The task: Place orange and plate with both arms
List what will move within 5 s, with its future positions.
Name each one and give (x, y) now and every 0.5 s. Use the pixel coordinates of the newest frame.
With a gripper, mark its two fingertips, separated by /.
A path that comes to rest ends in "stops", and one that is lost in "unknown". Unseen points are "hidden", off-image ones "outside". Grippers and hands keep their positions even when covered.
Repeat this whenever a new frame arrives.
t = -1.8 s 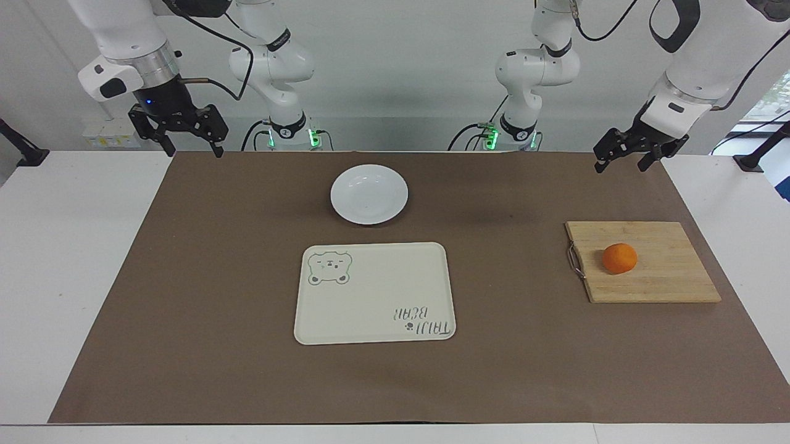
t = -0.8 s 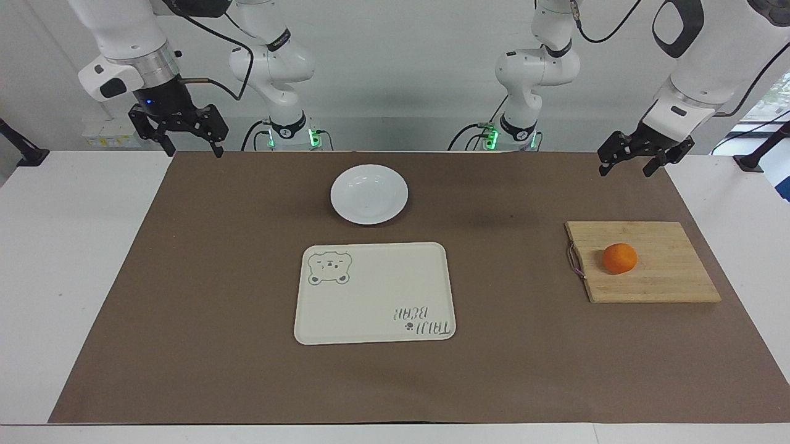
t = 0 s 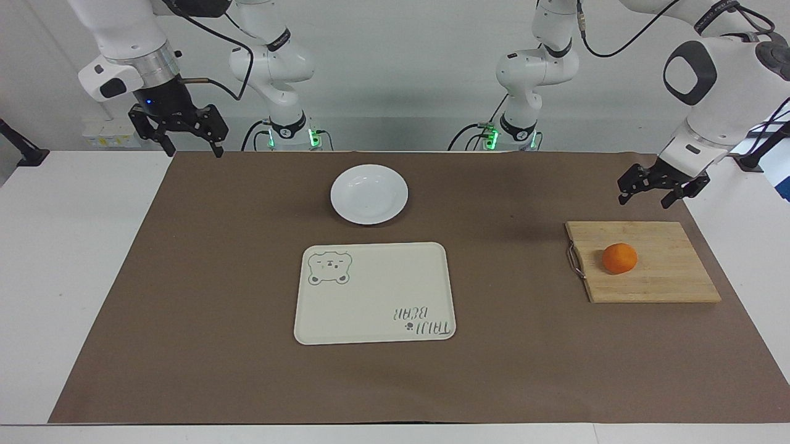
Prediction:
orange: (620, 258) (620, 258) (620, 258) (620, 258) (622, 259) (627, 258) (644, 242) (633, 212) (572, 206) (502, 210) (435, 205)
robot's left gripper: (625, 201)/(665, 204) (631, 223)/(669, 227) (621, 243)/(658, 247) (611, 255)/(645, 258) (607, 258)/(639, 261) (613, 260)/(640, 263) (630, 242)/(659, 242) (618, 211)/(648, 207) (554, 201)/(586, 200) (482, 212)/(512, 212) (418, 208)/(444, 208)

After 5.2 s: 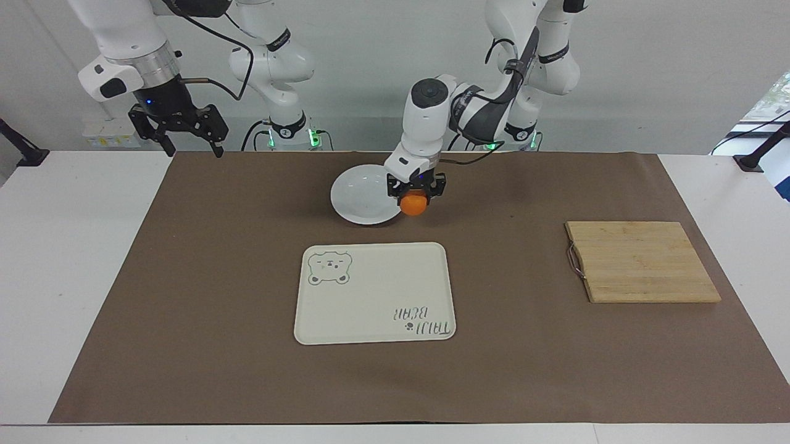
orange: (413, 202) (380, 197) (374, 200) stops
robot's left gripper: (401, 205)/(426, 205) (366, 202)/(390, 200) (364, 209)/(394, 204) (426, 218)/(460, 213) (530, 235)/(568, 232) (602, 218)/(642, 219) (599, 178)/(639, 176) (598, 168)/(639, 166) (602, 169)/(642, 167) stops
robot's right gripper: (174, 153)/(218, 154) (174, 153)/(218, 154) (174, 153)/(218, 154) (174, 153)/(218, 154) (176, 150)/(220, 151) (204, 162)/(242, 158) (257, 196)/(285, 186) (301, 207)/(321, 195) (317, 206)/(333, 193) (327, 201)/(341, 189) (332, 199)/(346, 188)

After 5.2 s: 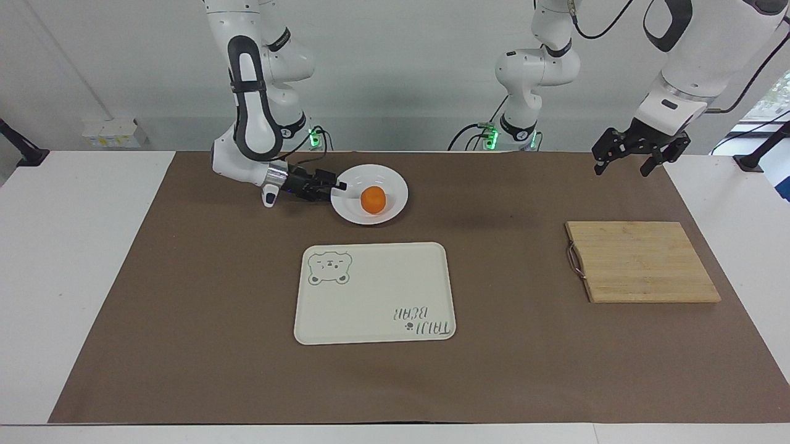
orange: (373, 200) (376, 203) (381, 204) (387, 204) (364, 203) (392, 230) (403, 282) (393, 297) (401, 287) (386, 297) (379, 296)
white plate: (369, 194) (372, 194) (371, 198) (368, 205) (368, 219) (383, 248) (391, 277) (384, 285) stops
robot's right gripper: (333, 198)/(346, 188) (341, 195)/(344, 193) (342, 196)/(343, 196) (337, 207)/(338, 206) (335, 218)/(336, 218) (347, 245)/(347, 244) (359, 274)/(360, 274) (348, 279)/(349, 278) (343, 279)/(349, 277) (317, 282)/(341, 273) (279, 267)/(311, 262)

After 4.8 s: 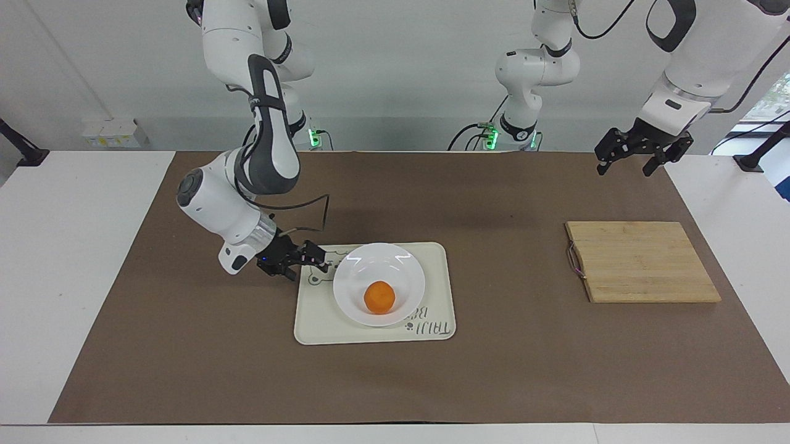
robot's right gripper: (294, 277)/(324, 270) (248, 248)/(283, 246) (198, 226)/(236, 227) (177, 180)/(219, 180) (160, 141)/(206, 143) (167, 143)/(213, 145) stops

